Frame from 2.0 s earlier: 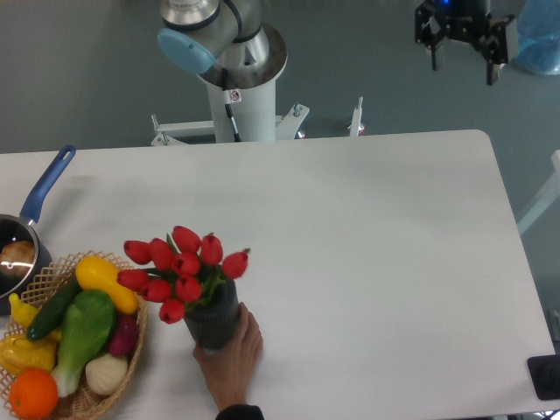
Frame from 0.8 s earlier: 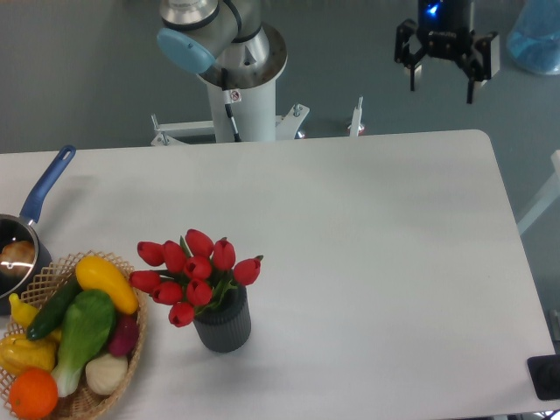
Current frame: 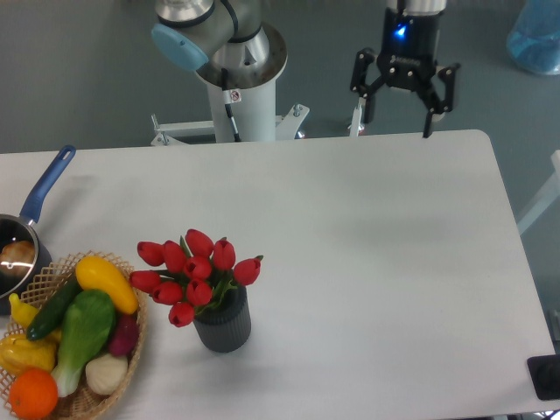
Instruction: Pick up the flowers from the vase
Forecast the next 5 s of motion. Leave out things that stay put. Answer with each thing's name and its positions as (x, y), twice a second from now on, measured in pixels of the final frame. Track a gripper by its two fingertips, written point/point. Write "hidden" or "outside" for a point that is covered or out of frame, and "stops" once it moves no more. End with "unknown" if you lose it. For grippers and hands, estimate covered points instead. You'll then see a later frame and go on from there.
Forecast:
gripper: (422, 136)/(368, 123) (378, 163)/(328, 143) (348, 190)/(302, 165) (321, 207)/(277, 178) (301, 226)/(259, 193) (280, 249)/(242, 212) (271, 257)/(231, 219) (269, 263)/(229, 224) (271, 266)/(230, 227) (271, 272)/(231, 232) (268, 274)/(229, 234)

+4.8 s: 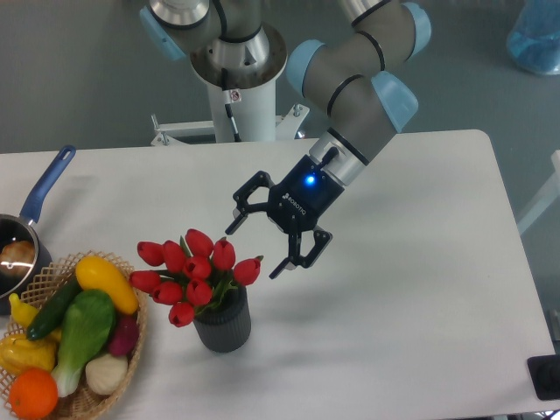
red tulip bouquet: (198, 279) (198, 279) (198, 279) (198, 279) (197, 279) (193, 278) (189, 276) (187, 277) (190, 278) (195, 271) (197, 258)
gripper: (271, 274)/(231, 234) (261, 278)/(223, 237) (248, 285)/(212, 244) (239, 292)/(204, 249) (227, 301)/(193, 257) (216, 299)/(191, 264) (212, 296)/(193, 270) (209, 293)/(196, 276) (211, 293)/(199, 278) (217, 288)/(205, 274) (220, 279)/(207, 264)

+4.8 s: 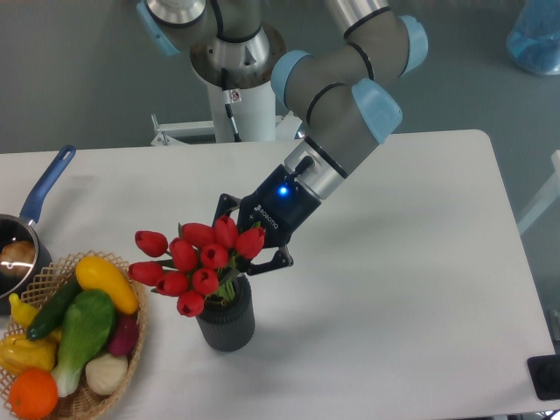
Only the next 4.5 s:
red tulip bouquet: (198, 264) (197, 251) (196, 237) (193, 222) (196, 205) (212, 187) (234, 171) (321, 164) (417, 159) (452, 172)
gripper: (219, 282)/(206, 268) (224, 270)/(210, 255) (219, 258)/(204, 243) (209, 246)/(194, 230) (211, 231)/(195, 215) (220, 217)/(203, 200) (243, 200)/(225, 184) (333, 191)/(312, 178) (430, 183)/(407, 177) (471, 186)/(449, 183)

